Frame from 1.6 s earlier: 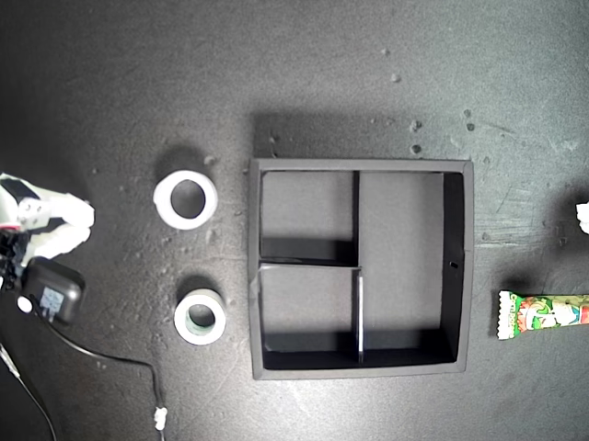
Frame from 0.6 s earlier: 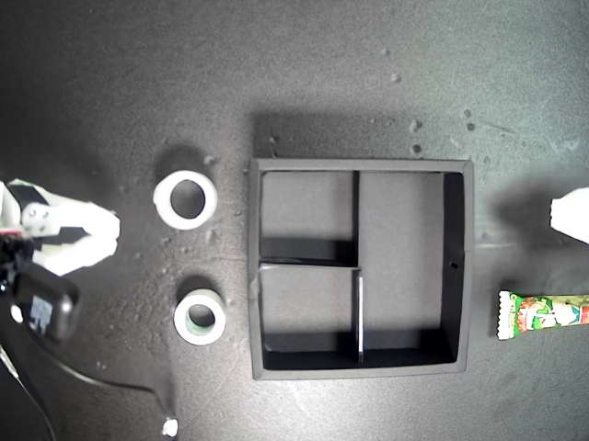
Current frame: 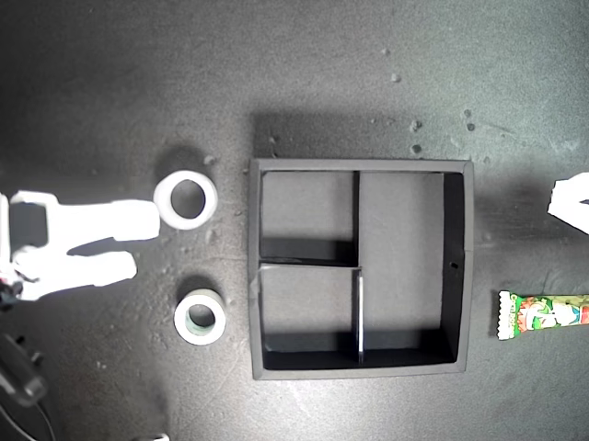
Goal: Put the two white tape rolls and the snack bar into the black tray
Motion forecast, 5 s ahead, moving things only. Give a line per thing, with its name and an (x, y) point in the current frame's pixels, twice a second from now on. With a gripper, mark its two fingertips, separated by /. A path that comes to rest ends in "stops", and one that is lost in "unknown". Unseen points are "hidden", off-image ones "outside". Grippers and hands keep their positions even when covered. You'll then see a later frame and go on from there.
thin white tape roll: (186, 199) (186, 199) (186, 199) (203, 197) (283, 220) (312, 231) hidden (306, 232) stops
green wrapped snack bar: (582, 311) (582, 311) (582, 311) (582, 311) (582, 311) (582, 311) (582, 310) (580, 306) (576, 278) (572, 255) (572, 286)
left gripper: (157, 220)/(135, 265) (171, 210)/(148, 241) (185, 201)/(161, 217) (206, 200)/(183, 209) (279, 223)/(256, 231) (309, 228)/(281, 238) (313, 233)/(268, 241) (280, 283)/(229, 291) (216, 343)/(174, 360) (198, 335)/(153, 362) (194, 326)/(150, 356)
right gripper: (555, 188)/(549, 208) (555, 197)/(549, 216) (554, 206)/(549, 225) (567, 164)/(559, 186) (576, 225)/(574, 249) (565, 304)/(576, 349) (556, 294)/(572, 353) (564, 273)/(570, 321) (569, 259)/(565, 291) (563, 237)/(565, 268) (559, 270)/(578, 293)

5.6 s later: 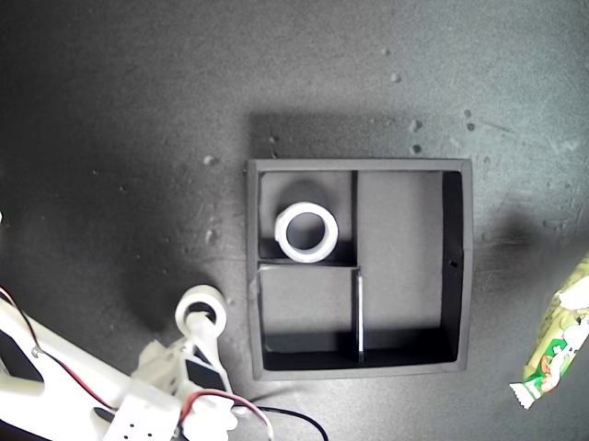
thick white tape roll: (202, 311) (215, 304) (228, 296) (244, 314) (275, 335) (308, 330) (316, 311) (319, 303) stops
green wrapped snack bar: (573, 314) (547, 290) (520, 265) (472, 257) (462, 265) (485, 248) (475, 240) (449, 242) (415, 250) (408, 252) (408, 252)
left gripper: (196, 314)/(154, 345) (211, 304)/(174, 327) (226, 294)/(194, 309) (241, 310)/(213, 321) (272, 330)/(247, 342) (301, 333)/(275, 341) (300, 331)/(267, 331) (237, 296)/(210, 300) (133, 238)/(122, 254) (112, 222)/(105, 241) (112, 217)/(107, 234)
right gripper: (560, 298)/(582, 318) (526, 275)/(549, 298) (491, 253)/(517, 277) (456, 238)/(473, 268) (451, 248)/(468, 279) (451, 247)/(483, 269) (439, 244)/(473, 264) (477, 244)/(499, 266) (549, 244)/(551, 272) (569, 229)/(568, 254) (576, 209)/(577, 230)

